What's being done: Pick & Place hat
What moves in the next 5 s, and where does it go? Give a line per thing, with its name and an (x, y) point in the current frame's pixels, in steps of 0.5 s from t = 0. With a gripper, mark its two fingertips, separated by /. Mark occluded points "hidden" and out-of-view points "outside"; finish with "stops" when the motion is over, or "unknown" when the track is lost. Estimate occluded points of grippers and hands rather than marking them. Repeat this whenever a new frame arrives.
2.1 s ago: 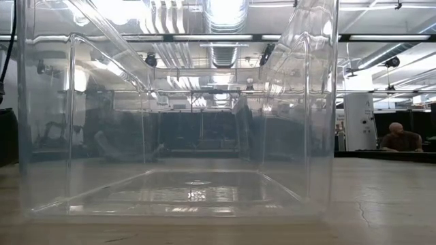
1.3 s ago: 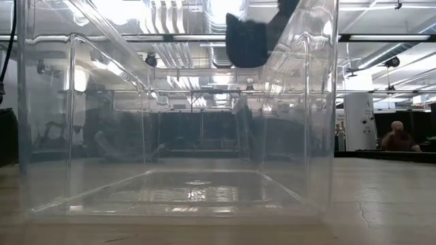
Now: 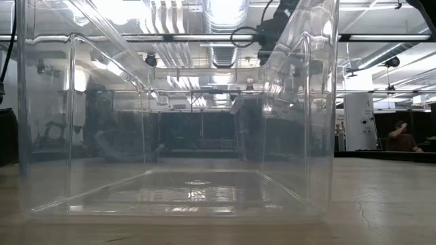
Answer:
dark baseball cap: (127, 146) (127, 146) (127, 146) (127, 146) (127, 146) (127, 146) (129, 146) (141, 143) (161, 107) (173, 30) (182, 12)
robot's left gripper: outside outside (180, 33)/(191, 25) (141, 89)/(155, 88) (90, 118)/(107, 122) (89, 135)/(106, 137) (101, 148)/(117, 147) (127, 140)/(127, 140) (142, 92)/(142, 92) (157, 31)/(158, 31) outside
robot's right gripper: (286, 90)/(296, 93) (283, 45)/(300, 58) outside/(298, 6) outside outside outside outside outside outside outside outside

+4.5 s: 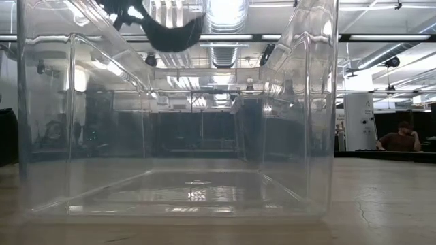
dark baseball cap: (173, 30) (182, 12) (187, 2) (189, 0) (191, 0) (201, 4) (204, 17) (201, 36) (198, 55) (191, 75) (190, 79)
robot's left gripper: (157, 31)/(158, 31) outside outside outside outside outside outside outside outside outside outside

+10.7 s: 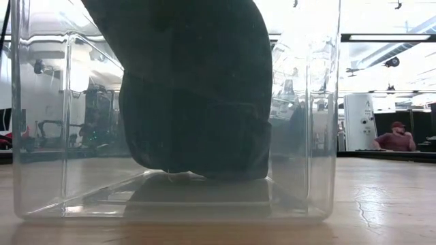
dark baseball cap: (190, 79) (190, 79) (190, 79) (190, 79) (190, 79) (190, 79) (191, 79) (192, 80) (208, 81) stops
clear plastic bin: (178, 110) (178, 110) (178, 110) (178, 110) (178, 110) (178, 110) (178, 110) (179, 110) (199, 114) stops

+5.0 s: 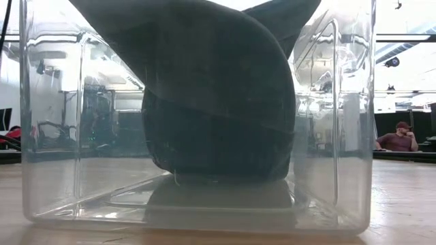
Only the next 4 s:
robot's left gripper: outside outside outside outside outside (92, 10)/outside (99, 31)/(87, 16) (96, 38)/(80, 22) (102, 47)/(89, 32)
robot's right gripper: outside outside outside outside (337, 15)/(327, 29) (356, 18)/(344, 31) (356, 27)/(346, 39) (352, 51)/(343, 60) (353, 51)/(344, 59)

